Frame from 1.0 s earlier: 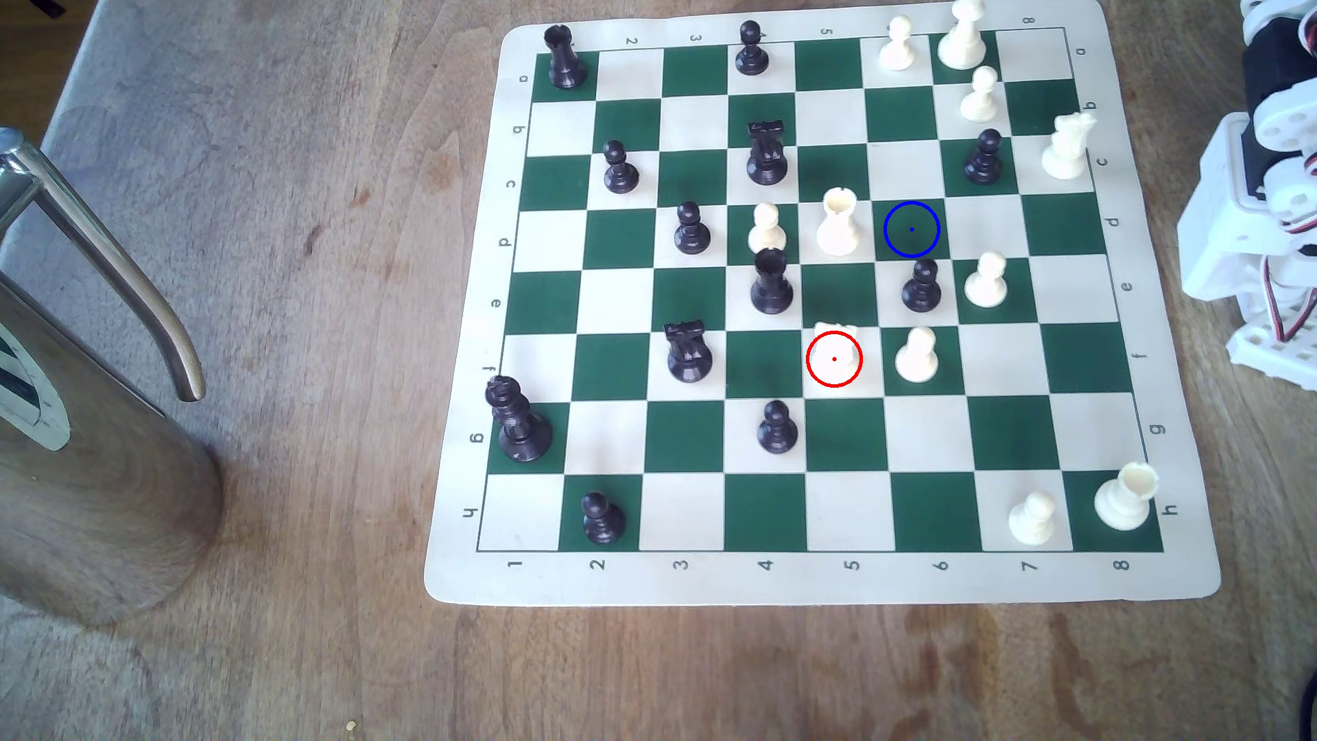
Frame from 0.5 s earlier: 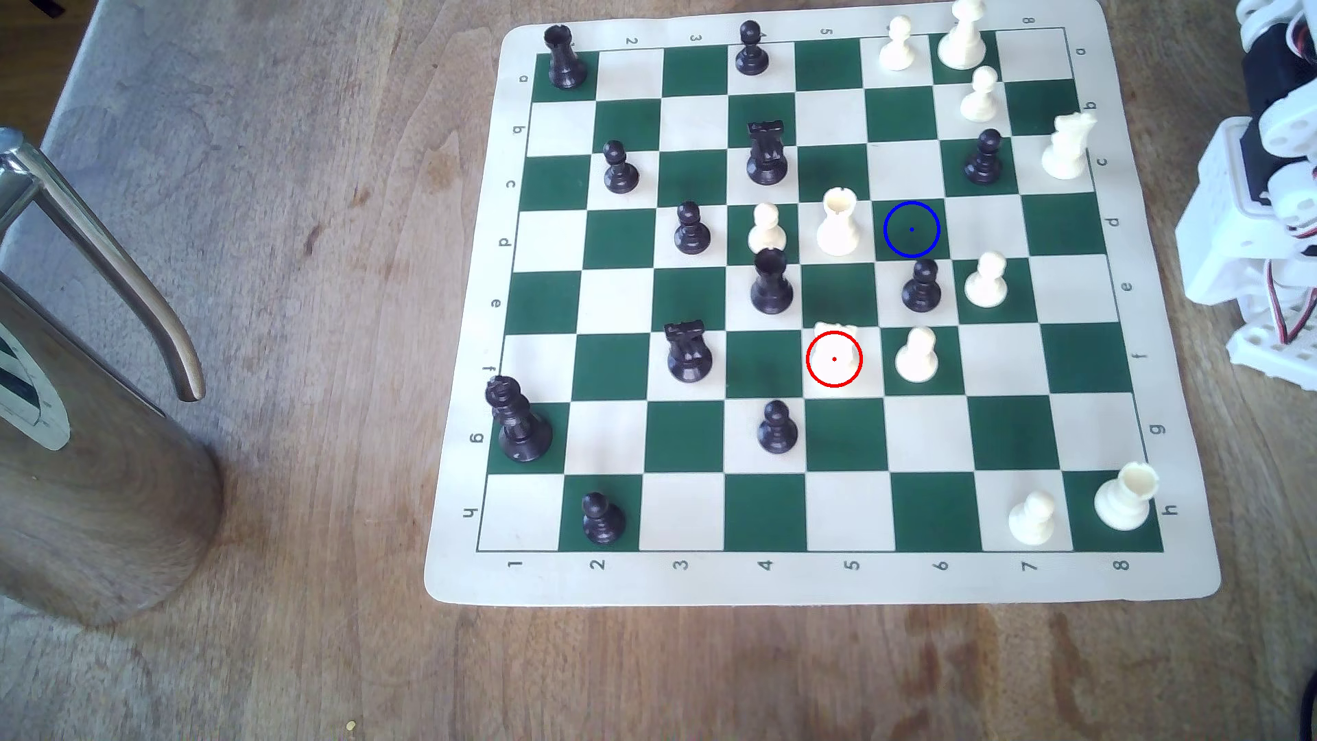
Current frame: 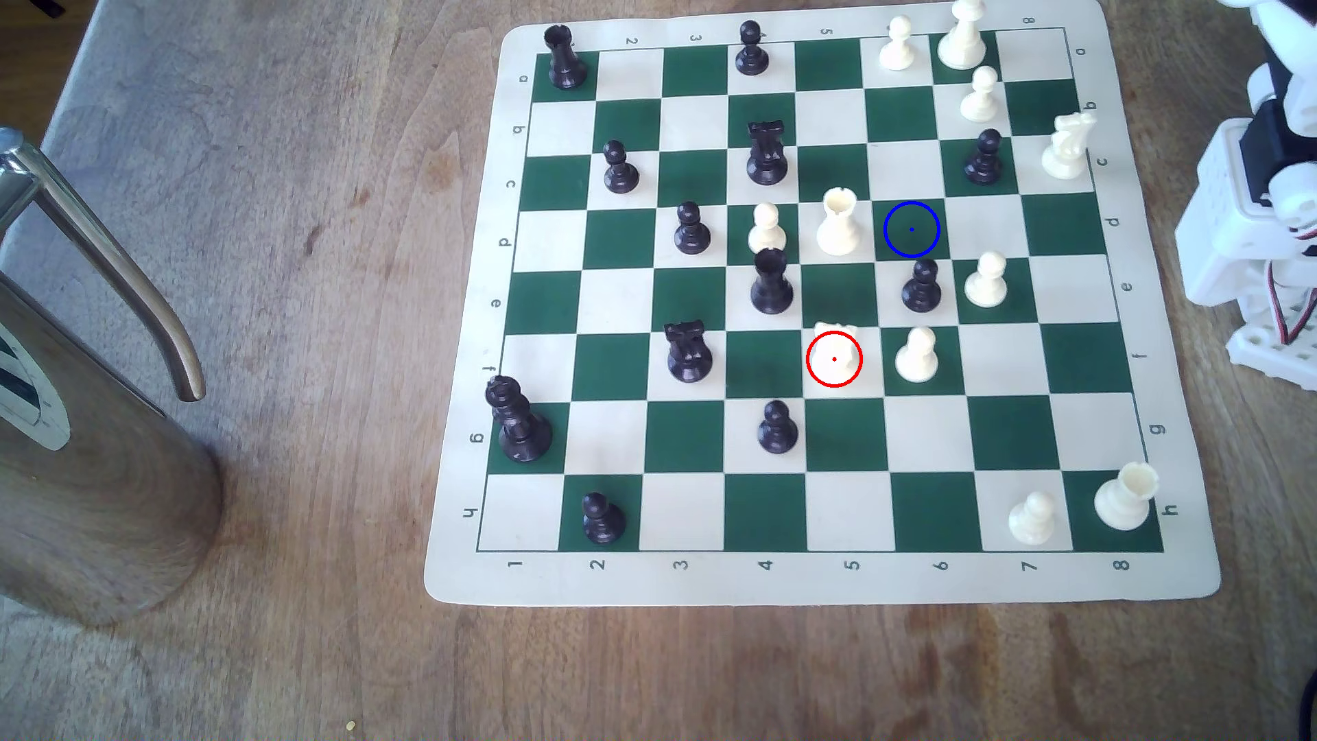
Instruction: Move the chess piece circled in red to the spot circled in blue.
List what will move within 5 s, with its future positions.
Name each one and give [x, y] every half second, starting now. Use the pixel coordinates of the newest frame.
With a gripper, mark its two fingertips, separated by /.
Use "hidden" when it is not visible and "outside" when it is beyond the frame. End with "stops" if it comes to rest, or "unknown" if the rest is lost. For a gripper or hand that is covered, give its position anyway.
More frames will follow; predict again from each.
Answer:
white chess knight: [833, 350] [833, 350] [833, 350] [833, 350] [833, 350] [833, 350] [833, 350] [837, 361] [844, 266] [889, 193] [901, 196]
gripper: outside outside [900, 166]/[893, 105] [900, 292]/[898, 253] [877, 331]/[883, 289] [836, 346]/[842, 309] [831, 360]/[834, 338] [838, 384]/[838, 378] [839, 281]/[840, 275] [890, 182]/[892, 176] [901, 200]/[903, 195]

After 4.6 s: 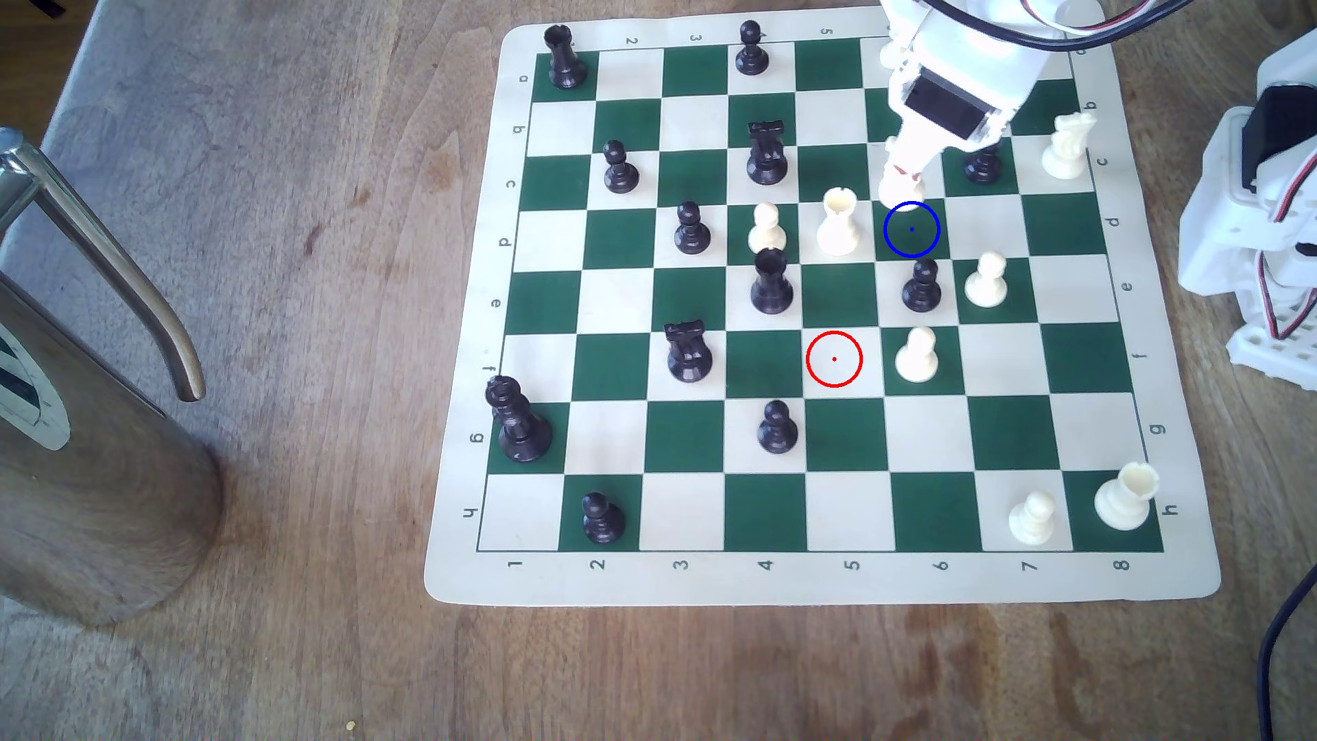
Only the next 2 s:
white chess knight: [899, 181] [902, 199] [904, 211] stops
gripper: [897, 186]/[899, 180] [897, 204]/[899, 199] [893, 222]/[895, 217] [893, 227]/[895, 222] [906, 228]/[908, 221]

